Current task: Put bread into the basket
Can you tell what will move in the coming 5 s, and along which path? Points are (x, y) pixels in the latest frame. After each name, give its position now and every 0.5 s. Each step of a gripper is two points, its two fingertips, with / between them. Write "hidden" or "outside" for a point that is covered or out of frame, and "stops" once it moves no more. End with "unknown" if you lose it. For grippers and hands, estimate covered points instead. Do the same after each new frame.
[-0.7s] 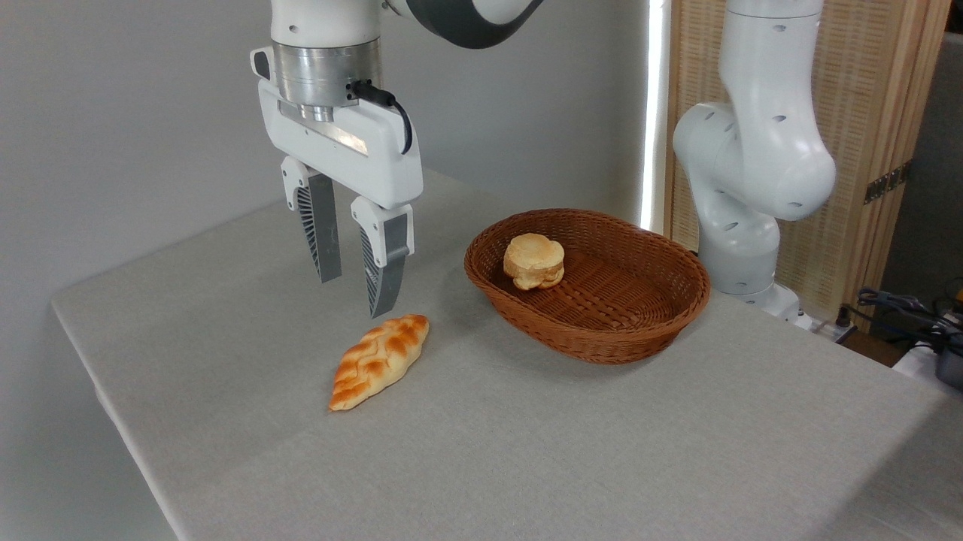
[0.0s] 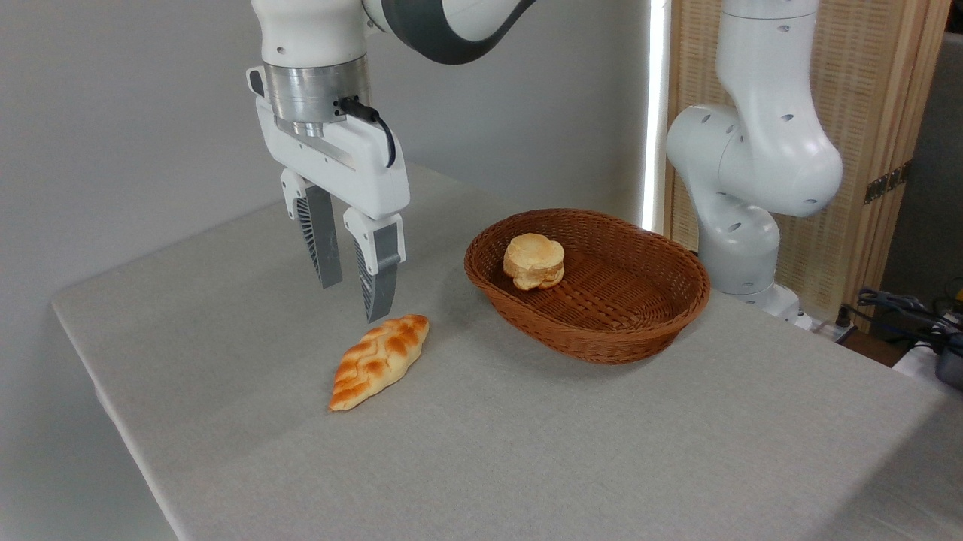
braided bread loaf: (379, 361) (379, 361) (379, 361) (379, 361) (378, 361) (378, 361) (378, 361) (378, 361) (376, 359) (367, 353) (404, 281)
robot gripper: (331, 286)/(378, 319) (337, 301)/(385, 332) (343, 316)/(393, 345) (347, 325)/(394, 352) (351, 334)/(394, 359) (354, 342)/(394, 365) (357, 348)/(396, 370) (358, 352)/(395, 373) (358, 350)/(392, 370) (352, 343)/(381, 359) (389, 270)/(419, 288)

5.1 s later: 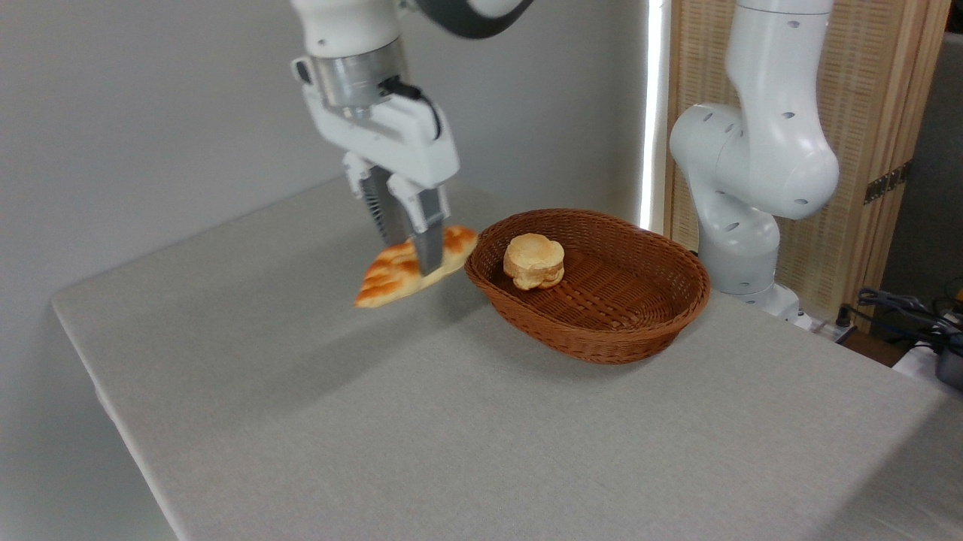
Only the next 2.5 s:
braided bread loaf: (415, 266) (518, 257) (559, 260) (564, 263) (568, 274) (572, 288)
robot gripper: (400, 255)/(430, 274) (503, 247)/(533, 265) (546, 255)/(578, 274) (550, 256)/(585, 279) (502, 247)/(540, 276) (443, 237)/(483, 271)

